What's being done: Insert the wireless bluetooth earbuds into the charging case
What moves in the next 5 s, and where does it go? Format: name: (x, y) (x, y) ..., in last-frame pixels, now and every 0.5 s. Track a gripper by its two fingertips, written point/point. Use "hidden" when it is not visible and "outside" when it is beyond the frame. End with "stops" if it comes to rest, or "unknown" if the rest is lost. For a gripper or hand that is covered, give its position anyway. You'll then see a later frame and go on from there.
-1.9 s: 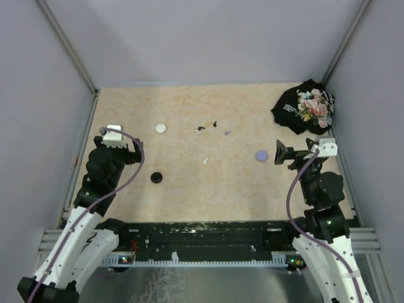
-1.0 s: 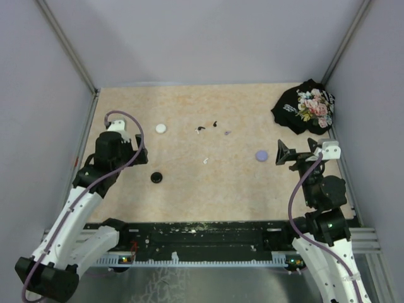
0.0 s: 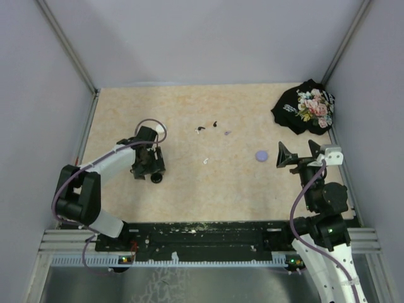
black round charging case: (157, 177) (164, 176) (169, 175) hidden hidden hidden hidden hidden hidden (217, 151) (215, 152)
robot's left gripper: (146, 178)/(162, 173) (155, 178)/(166, 176) (169, 169)/(180, 171) (177, 154)/(187, 159) (185, 140)/(194, 150) (200, 143)/(205, 155) (210, 147)/(213, 160) (212, 147)/(215, 161) (212, 147)/(216, 161) (203, 139)/(214, 159) (194, 137)/(204, 152)
robot's right gripper: (280, 141)/(309, 139) (280, 141)/(308, 139) (264, 141)/(289, 137) (245, 145)/(265, 141) (231, 152)/(245, 146) (225, 148)/(234, 143) (212, 151)/(218, 146) (208, 156)/(212, 153) (208, 155)/(211, 154) (219, 150)/(221, 148) (219, 150)/(221, 147)

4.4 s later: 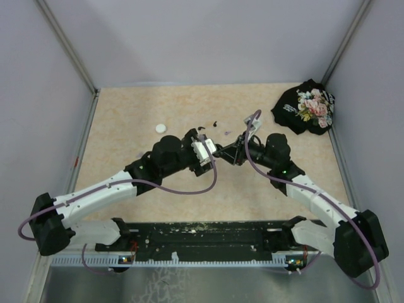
black round charging case: (217, 151) (215, 152) (213, 153) (211, 154) (209, 156) (209, 157) (209, 158) (207, 156) (204, 152) (207, 160) (208, 163)
robot's left gripper: (204, 140)/(215, 160) (192, 135)/(203, 151) (204, 144)/(209, 158) (205, 146)/(209, 157) (202, 143)/(205, 152) (203, 145)/(204, 155) (206, 151)/(206, 155) (205, 151)/(205, 153) (202, 145)/(203, 148) (206, 156)/(206, 159) (208, 157)/(208, 160)
robot's right gripper: (216, 152)/(219, 150) (220, 150)/(221, 147) (212, 156)/(213, 152) (211, 158)/(211, 154) (210, 161)/(211, 157) (210, 162)/(210, 157) (210, 163)/(210, 158) (210, 167)/(210, 158) (211, 170)/(213, 156) (210, 169)/(212, 157) (210, 173)/(210, 163)

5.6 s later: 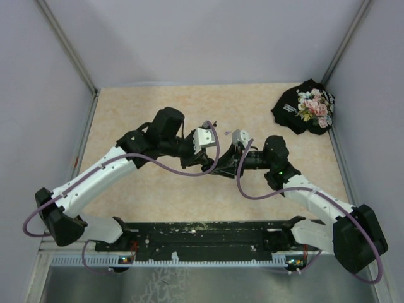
black round charging case: (208, 165) (212, 165) (226, 152) (228, 150) (227, 152) (226, 155) (226, 155) (224, 158) (223, 160) stops
black earbud: (215, 124) (215, 124) (215, 124) (215, 124) (215, 124) hidden hidden hidden hidden hidden (181, 163)
robot's left gripper: (208, 159)/(208, 162) (199, 144)/(206, 158) (193, 129)/(206, 137) (199, 119)/(211, 124) (210, 121)/(217, 124) (213, 122)/(217, 125) (214, 130)/(216, 131) (195, 157)/(197, 158) (181, 162)/(187, 165) (171, 162)/(180, 165) (169, 157)/(179, 159)
robot's right gripper: (210, 171)/(210, 166) (212, 170)/(213, 166) (224, 158)/(227, 154) (227, 155)/(230, 152) (226, 158)/(229, 155) (225, 161)/(228, 157) (225, 161)/(228, 157) (224, 163)/(226, 159) (221, 166)/(224, 162) stops

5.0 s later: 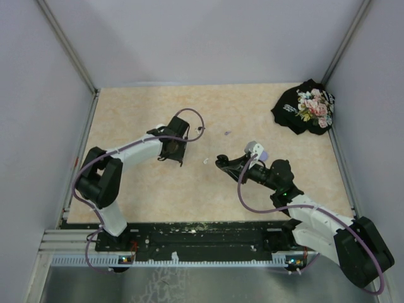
black round charging case: (222, 161) (222, 161) (223, 161) (221, 159) (217, 155) (213, 152) (209, 148) (205, 145) stops
robot's left gripper: (170, 157)/(180, 159) (179, 156)/(185, 157) (178, 161)/(184, 163) (181, 161)/(183, 162) (182, 157)/(184, 157) (188, 136)/(190, 137) (195, 135)/(197, 137) (200, 138)/(201, 139) (205, 141)/(206, 142) stops
robot's right gripper: (221, 167)/(224, 163) (221, 167)/(224, 163) (221, 167)/(224, 163) (222, 166)/(224, 162) (221, 167)/(224, 164) (213, 163)/(215, 159) (207, 153)/(210, 149) (203, 149)/(205, 144) stops

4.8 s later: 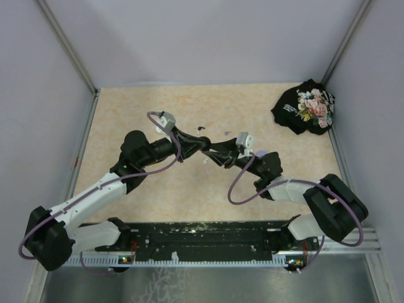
robot's left gripper: (204, 141)/(206, 143) (203, 142)/(205, 145) (199, 139)/(206, 147) (196, 136)/(203, 141) (200, 142)/(206, 146) (202, 145)/(207, 148) (204, 146)/(209, 150) (205, 147)/(210, 152) (208, 151)/(211, 159) (205, 149)/(209, 160) (197, 147)/(204, 157)
robot's right gripper: (202, 150)/(204, 145) (202, 150)/(204, 145) (203, 149)/(205, 144) (203, 149)/(206, 144) (203, 150)/(206, 146) (203, 151)/(206, 146) (202, 154)/(205, 149) (202, 155)/(204, 151) (199, 158)/(200, 153) (199, 158)/(200, 153) (200, 153)/(202, 148)

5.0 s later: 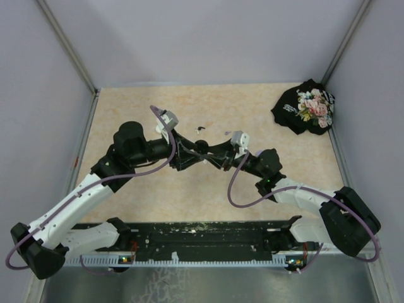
black round charging case: (201, 147) (201, 147) (201, 146) (202, 146) (203, 145) (213, 144) (226, 146) (232, 148) stops
robot's left gripper: (197, 147)/(204, 157) (198, 150)/(205, 159) (199, 153)/(205, 161) (202, 152)/(208, 160) (204, 150)/(210, 159) (197, 142)/(206, 150) (192, 130)/(204, 134) (195, 113)/(206, 115) (198, 120)/(205, 122) (202, 127)/(206, 129) (204, 139)/(207, 140)
robot's right gripper: (200, 153)/(202, 148) (201, 153)/(203, 148) (201, 152)/(203, 148) (201, 152)/(203, 148) (201, 152)/(203, 148) (210, 150)/(213, 146) (228, 154)/(232, 151) stops

